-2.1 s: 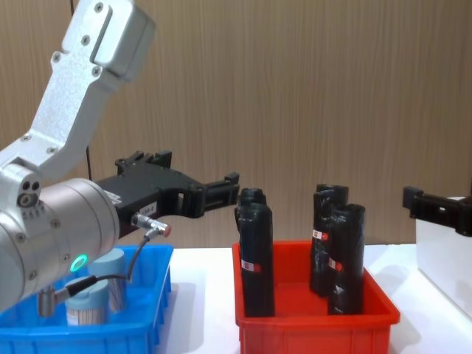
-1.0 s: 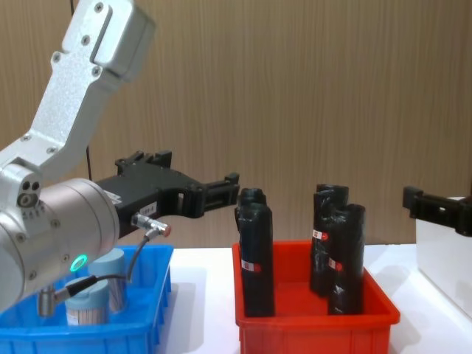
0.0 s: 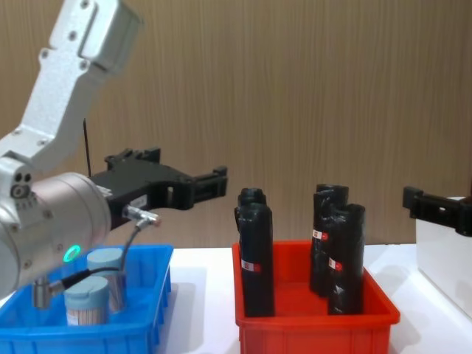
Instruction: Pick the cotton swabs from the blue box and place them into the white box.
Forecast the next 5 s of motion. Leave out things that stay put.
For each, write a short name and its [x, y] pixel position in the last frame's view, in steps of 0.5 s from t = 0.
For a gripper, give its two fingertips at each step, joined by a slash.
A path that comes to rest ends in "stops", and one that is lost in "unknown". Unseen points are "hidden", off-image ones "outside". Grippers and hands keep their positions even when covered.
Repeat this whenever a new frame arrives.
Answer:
clear cotton swab jar with blue lid: [88, 308] [88, 308] [88, 308] [88, 308] [88, 308] [88, 308] [88, 308] [86, 307] [81, 304] [103, 254] [145, 204]
left gripper: [223, 182]/[156, 158] [170, 184]/[103, 172] [129, 207]/[65, 201] [109, 237]/[48, 233] [101, 264]/[45, 262] [103, 284]/[52, 280] [108, 294]/[61, 288] [101, 298]/[72, 290] [96, 295]/[65, 285] [118, 242]/[87, 231] [159, 188]/[129, 178]

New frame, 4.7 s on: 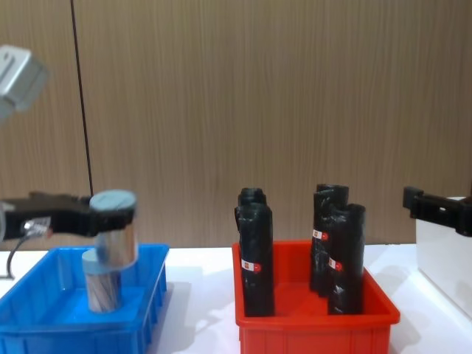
clear cotton swab jar with blue lid: [115, 229] [165, 186] [222, 154] [273, 134] [294, 126] [305, 122] stops
left gripper: [130, 217]/[99, 205] [178, 170]/[150, 160] [233, 133]/[209, 129] [279, 110]/[258, 108] [300, 101]/[280, 100] [312, 96]/[292, 96] [314, 95]/[293, 95] stops
right gripper: [408, 200]/[471, 186] [408, 200]/[471, 186] [408, 200]/[471, 186] [408, 200]/[471, 186] [400, 199]/[465, 183] [385, 195]/[451, 178] [354, 182]/[415, 166] [323, 170]/[379, 153] [302, 160]/[352, 144] [296, 153]/[341, 139] [290, 147]/[329, 135]

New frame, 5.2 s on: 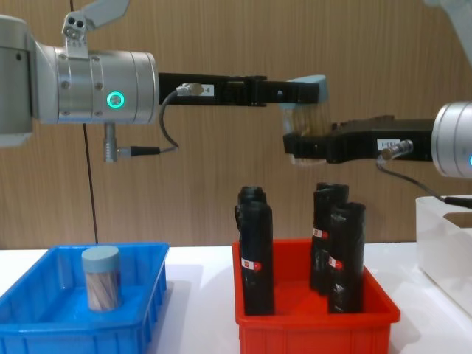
clear cotton swab jar with blue lid: [307, 120] [319, 124] [332, 128] [377, 138] [443, 150] hidden hidden hidden hidden hidden hidden
left gripper: [316, 93]/[295, 94] [318, 93]/[291, 94] [320, 94]/[288, 94] [321, 94]/[286, 94] [321, 94]/[286, 94] [321, 94]/[286, 94] [321, 94]/[286, 94] [321, 94]/[286, 94] [321, 94]/[286, 94] [316, 105]/[277, 102] [303, 132]/[254, 123]
right gripper: [288, 145]/[324, 133] [301, 148]/[336, 137] [314, 151]/[347, 140] [359, 160]/[392, 149] [425, 171]/[459, 160] outside outside outside outside outside outside

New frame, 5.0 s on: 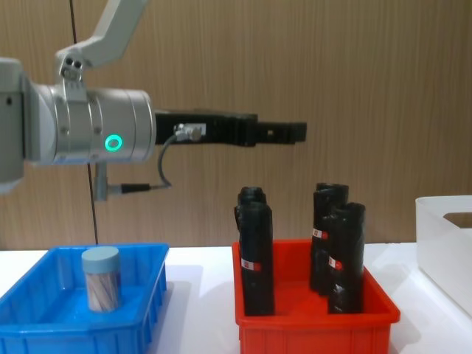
left gripper: [303, 132]/[254, 123] [283, 160]/[229, 142] [263, 178]/[204, 155] [242, 188]/[177, 161] [239, 188]/[173, 161] [236, 189]/[168, 161] stops
right gripper: outside outside [447, 211]/[471, 198] [414, 203]/[471, 189] [412, 202]/[471, 188] [409, 200]/[471, 186] [407, 201]/[471, 187] [401, 211]/[463, 197] [383, 218]/[437, 206] [361, 217]/[408, 207] [338, 214]/[380, 206]

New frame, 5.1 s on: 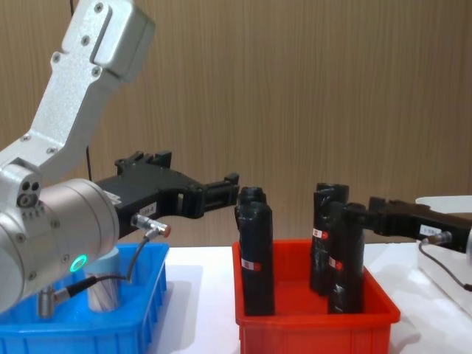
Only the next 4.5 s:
black garbage bag roll: [347, 262] [347, 262] [347, 262] [347, 245] [353, 220] [390, 166] hidden hidden hidden hidden
right gripper: [333, 213]/[374, 206] [323, 214]/[361, 206] [322, 221]/[354, 212] [324, 202]/[356, 193] [331, 173]/[363, 165] [368, 115]/[402, 109] outside outside outside outside

